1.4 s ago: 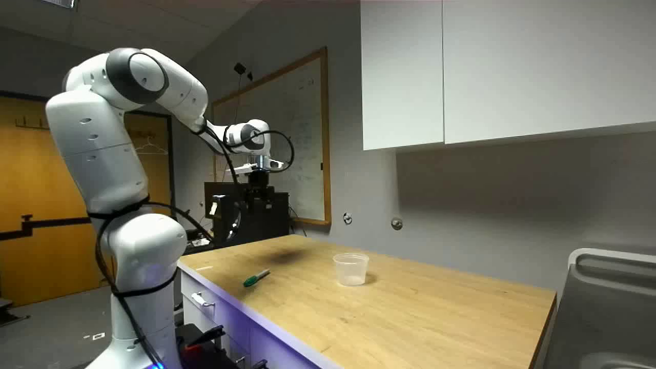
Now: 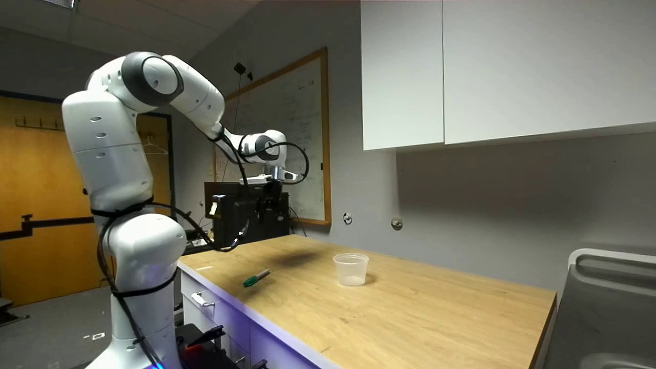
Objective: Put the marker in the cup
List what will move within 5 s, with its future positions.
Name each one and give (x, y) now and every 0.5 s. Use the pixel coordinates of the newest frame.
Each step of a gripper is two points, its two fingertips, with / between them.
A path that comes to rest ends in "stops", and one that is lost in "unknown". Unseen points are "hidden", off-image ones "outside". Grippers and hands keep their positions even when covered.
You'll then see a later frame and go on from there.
green-capped marker: (256, 278) (256, 278) (256, 278) (256, 278) (256, 278) (256, 278) (258, 273) (264, 260) (273, 245) (297, 224) (324, 214)
gripper: (277, 225)/(262, 223) (285, 240)/(266, 236) (277, 256)/(258, 250) (270, 264)/(251, 257) (266, 272)/(248, 264) (264, 278)/(247, 270) (259, 277)/(253, 274) (260, 272)/(257, 270) (275, 244)/(272, 243) (298, 224)/(297, 223) (327, 212)/(326, 210)

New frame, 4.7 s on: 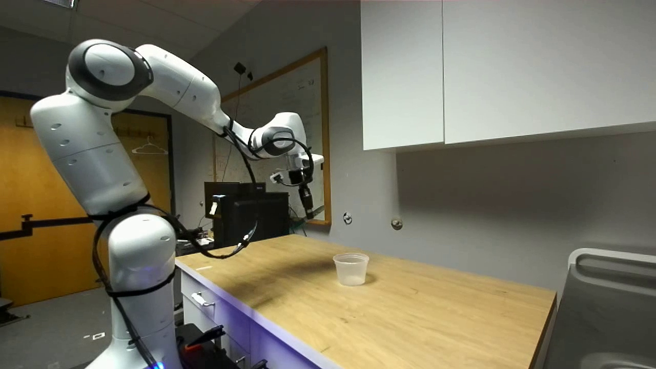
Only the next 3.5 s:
green-capped marker: (310, 216) (336, 212) (344, 229) (342, 244) (344, 243) (350, 233) (356, 238) (359, 256)
gripper: (311, 217)/(310, 216) (338, 212)/(338, 211) (346, 229)/(347, 228) (343, 245)/(345, 244) (345, 245)/(347, 243) (350, 233)/(352, 231) (356, 235)/(358, 234) (356, 246)/(360, 244)

